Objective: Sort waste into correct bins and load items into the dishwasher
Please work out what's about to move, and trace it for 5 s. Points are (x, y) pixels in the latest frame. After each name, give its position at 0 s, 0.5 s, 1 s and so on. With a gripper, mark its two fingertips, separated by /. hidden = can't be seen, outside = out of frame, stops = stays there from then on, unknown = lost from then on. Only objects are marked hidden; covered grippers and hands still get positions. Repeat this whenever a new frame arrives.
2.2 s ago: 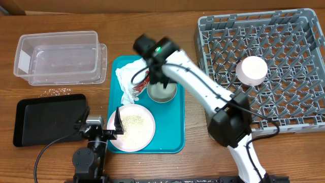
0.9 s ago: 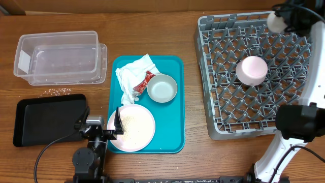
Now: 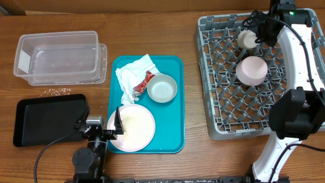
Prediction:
robot's right gripper: (246, 25)/(263, 37) (240, 27)/(258, 38) (253, 18)/(262, 23) (258, 20)/(260, 22) (263, 23)/(263, 23) (270, 26)/(270, 26) (263, 33)/(263, 33) (256, 36)/(256, 36) (245, 36)/(245, 36) (234, 23)/(234, 23) (161, 65)/(181, 60)

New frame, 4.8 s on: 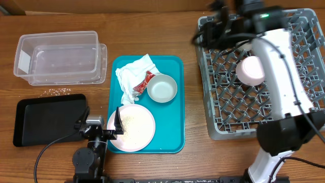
grey bowl: (162, 88) (162, 88) (162, 88) (162, 88) hidden (171, 93) (191, 85) (220, 80) (250, 76) (254, 82) (250, 89)
robot's right gripper: (188, 45)/(198, 45) (143, 85)/(164, 74) (135, 96)/(156, 85) (152, 102)/(164, 96) (154, 105)/(159, 102) (158, 101)/(159, 100) (181, 64)/(182, 64) (227, 67)/(227, 67) (250, 61)/(250, 61) (257, 74)/(257, 74) (253, 82)/(253, 82)

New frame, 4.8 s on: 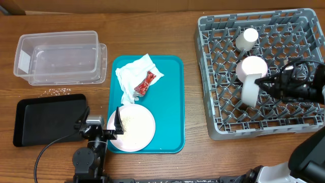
grey bowl: (251, 90) (249, 86) (255, 93) (258, 100) (261, 107) hidden (262, 109) stops
robot's right gripper: (254, 83)/(254, 83) (255, 79)/(255, 79) (263, 84)/(264, 86) (289, 86)/(293, 92) (262, 85)/(265, 88) (190, 73)/(206, 76) (152, 78)/(177, 76) (180, 68)/(205, 70) (241, 59)/(267, 72) (265, 63)/(295, 79) (290, 66)/(317, 88)

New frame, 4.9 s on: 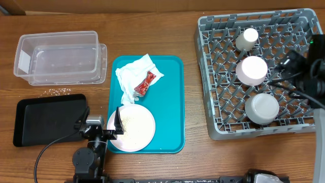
robot's right gripper: (286, 64)/(313, 85) (291, 68)/(318, 90) stops

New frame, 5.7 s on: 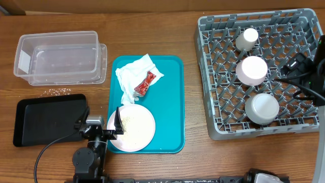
robot's left gripper: (90, 107)/(117, 108) (90, 107)/(117, 108) (124, 113)/(136, 115) (136, 116)/(145, 131) (112, 114)/(135, 118) (103, 106)/(129, 105) (112, 99)/(142, 101) (125, 94)/(153, 100) (137, 88)/(162, 97) (133, 74)/(158, 84) (134, 81)/(152, 91)

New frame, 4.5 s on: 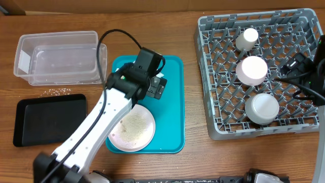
crumpled white napkin: (137, 77) (137, 77) (137, 77) (137, 78) (137, 79) (137, 81) (143, 71) (138, 56) (107, 47) (65, 41) (61, 49)
red wrapper: hidden hidden hidden hidden hidden hidden hidden hidden hidden (61, 41) (56, 50)
robot's left gripper: (133, 74)/(158, 84) (134, 81)/(152, 91) (136, 89)/(151, 97) (136, 87)/(148, 93) (134, 84)/(147, 89) (141, 91)/(141, 91) (144, 67)/(144, 68) (135, 50)/(135, 50) (90, 29)/(90, 29) (58, 31)/(58, 31) (60, 45)/(60, 45)

